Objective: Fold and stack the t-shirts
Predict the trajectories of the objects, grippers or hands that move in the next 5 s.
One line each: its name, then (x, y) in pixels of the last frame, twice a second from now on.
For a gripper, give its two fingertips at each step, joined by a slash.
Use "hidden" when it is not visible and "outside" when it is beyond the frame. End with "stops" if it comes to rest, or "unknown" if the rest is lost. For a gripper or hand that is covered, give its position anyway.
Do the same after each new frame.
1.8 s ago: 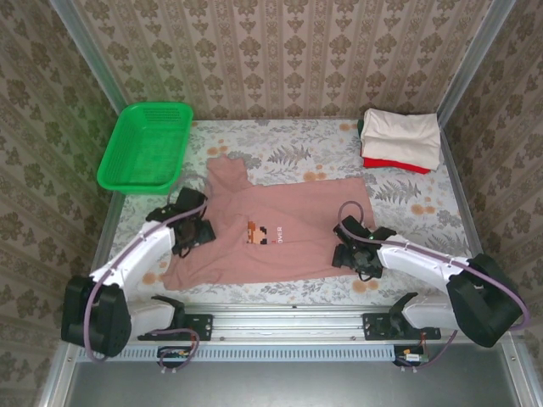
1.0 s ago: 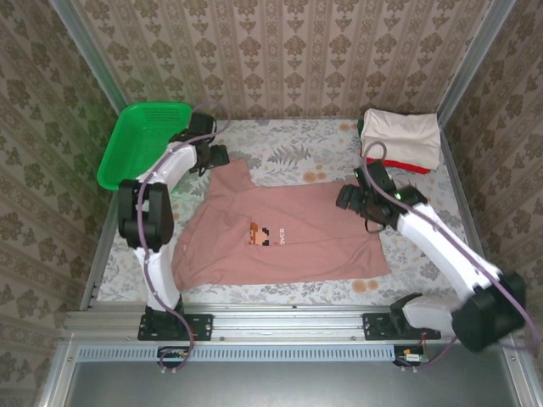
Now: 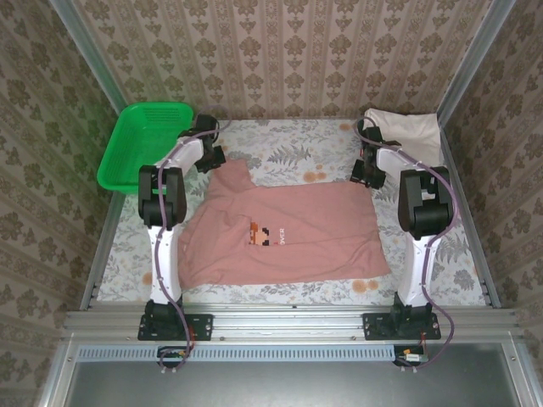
pink t-shirt: (272, 232) (272, 229) (274, 231) (276, 239) (276, 241) (277, 237) (275, 242) stops
robot's left gripper: (213, 166)/(214, 166) (214, 143)/(214, 143) (200, 160)/(200, 160) (183, 190)/(183, 190) (186, 224)/(186, 224) (198, 176)/(198, 176) (186, 211)/(186, 211) (188, 238)/(188, 238) (192, 245)/(192, 245) (192, 248)/(193, 248) (194, 212)/(194, 212)
robot's right gripper: (356, 181)/(369, 185) (360, 179)/(360, 180) (365, 184)/(366, 184) (367, 201)/(367, 202) (368, 213)/(369, 213) (364, 180)/(365, 180) (372, 207)/(372, 207) (370, 222)/(372, 223) (367, 211)/(378, 216) (366, 222)/(378, 227) (369, 197)/(370, 198)

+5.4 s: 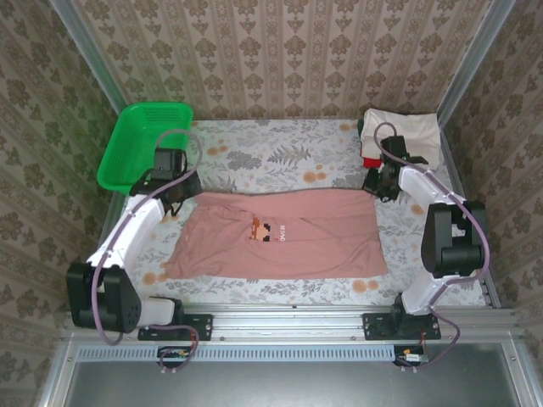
robot's left gripper: (191, 185)/(191, 184) (187, 238)/(187, 237) (189, 248)/(189, 248) (189, 257)/(189, 257) (181, 254)/(197, 246) (191, 226)/(208, 222) (210, 224)/(220, 222) (220, 230)/(221, 230) (198, 245)/(215, 241) (212, 228)/(213, 228) (218, 244)/(219, 244)
robot's right gripper: (370, 190)/(371, 190) (377, 221)/(377, 221) (375, 229)/(377, 230) (360, 212)/(369, 215) (349, 227)/(362, 231) (348, 218)/(364, 222) (350, 214)/(367, 218) (355, 208)/(373, 213) (354, 210)/(372, 215) stops

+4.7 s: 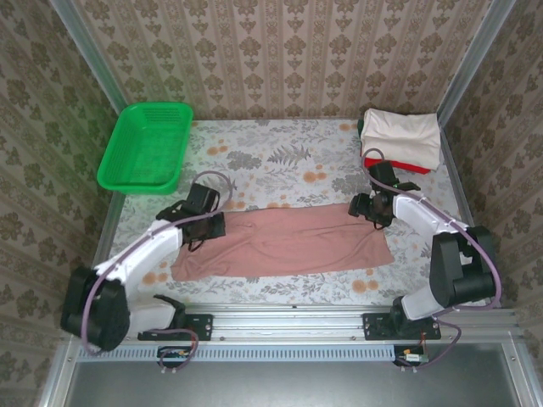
pink t-shirt: (281, 242) (281, 242) (281, 242) (280, 242) (280, 242) (278, 240) (277, 239) (277, 236) (276, 230) stops
robot's left gripper: (216, 228)/(217, 228) (217, 268)/(218, 268) (252, 251)/(253, 251) (230, 242)/(248, 236) (215, 219)/(229, 215) (219, 213)/(219, 213) (216, 211)/(219, 210) (215, 209)/(215, 209) (211, 200)/(212, 200) (209, 195)/(221, 192) (215, 212)/(227, 209)
robot's right gripper: (355, 211)/(374, 218) (351, 212)/(371, 218) (347, 212)/(367, 218) (346, 212)/(366, 218) (347, 209)/(367, 213) (362, 206)/(364, 206) (359, 204)/(374, 206) (369, 203)/(370, 203) (369, 193)/(373, 194) (354, 194)/(370, 197) (356, 202)/(371, 207)

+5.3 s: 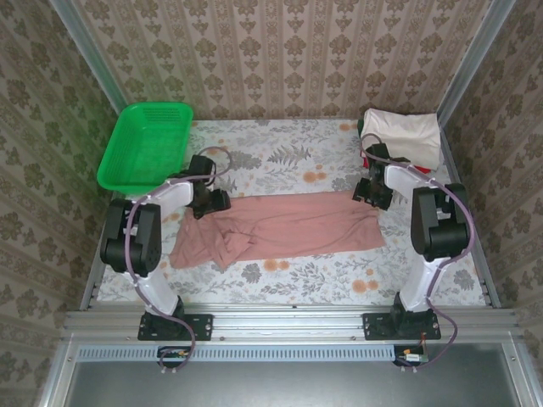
robot's left gripper: (210, 210)/(225, 206) (205, 225)/(221, 222) (208, 239)/(209, 238) (195, 224)/(195, 224) (181, 239)/(200, 233) (201, 253)/(207, 251) (189, 248)/(190, 248) (186, 255)/(195, 251) (191, 214)/(206, 209) (193, 208)/(194, 207) (177, 213)/(188, 208)
robot's right gripper: (360, 200)/(376, 205) (331, 207)/(351, 210) (331, 214)/(350, 217) (331, 212)/(351, 215) (331, 212)/(351, 215) (331, 212)/(352, 215) (331, 212)/(352, 215) (333, 212)/(354, 214) (331, 207)/(353, 210) (332, 207)/(355, 210) (341, 212)/(363, 216)

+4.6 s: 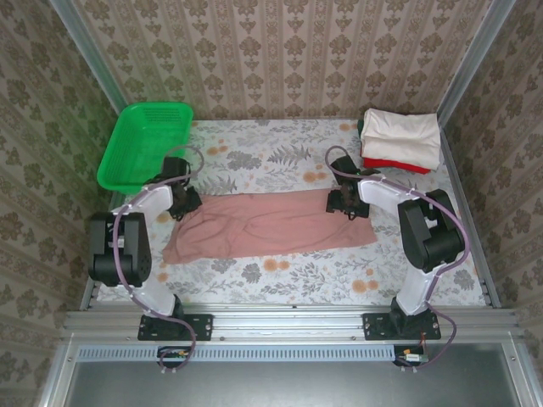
pink t-shirt: (268, 224) (268, 224) (268, 222) (280, 214) (288, 210) (289, 211) (290, 212) (289, 211) (287, 210) stops
robot's left gripper: (189, 207)/(191, 206) (173, 212)/(186, 206) (209, 216)/(224, 213) (241, 172)/(255, 168) (236, 160)/(255, 156) (261, 162)/(277, 159) (284, 150)/(300, 147) (276, 151)/(293, 148) (293, 163)/(307, 161) (300, 161)/(318, 158) (246, 174)/(272, 172)
robot's right gripper: (335, 208)/(357, 212) (341, 210)/(363, 214) (330, 204)/(352, 207) (324, 232)/(348, 234) (325, 218)/(351, 220) (305, 242)/(332, 243) (301, 241)/(329, 242) (314, 245)/(335, 246) (292, 255)/(316, 258) (293, 237)/(318, 240) (320, 243)/(335, 244)

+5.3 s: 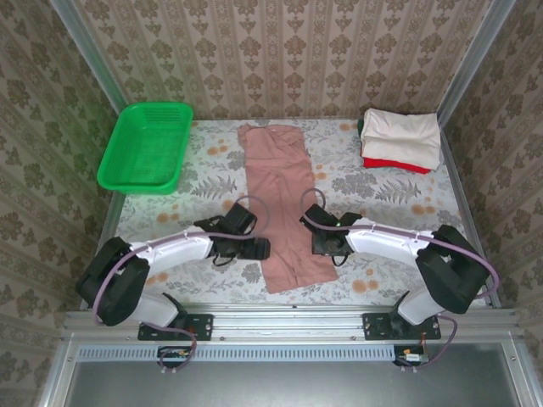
robot's left gripper: (238, 249)/(264, 250) (246, 257)/(249, 258) (254, 260)/(267, 263) (261, 278)/(268, 281) (256, 272)/(271, 276) (267, 277)/(271, 279) (257, 278)/(262, 280) (235, 274)/(256, 277) (235, 276)/(252, 279) (236, 275)/(250, 277) (243, 275)/(256, 278)
robot's right gripper: (320, 246)/(335, 246) (325, 248)/(339, 249) (323, 250)/(337, 251) (325, 249)/(339, 249) (325, 248)/(339, 248) (329, 247)/(343, 248) (329, 247)/(341, 248) (317, 257)/(336, 256) (317, 265)/(338, 264) (326, 265)/(347, 265) (330, 272)/(348, 272)

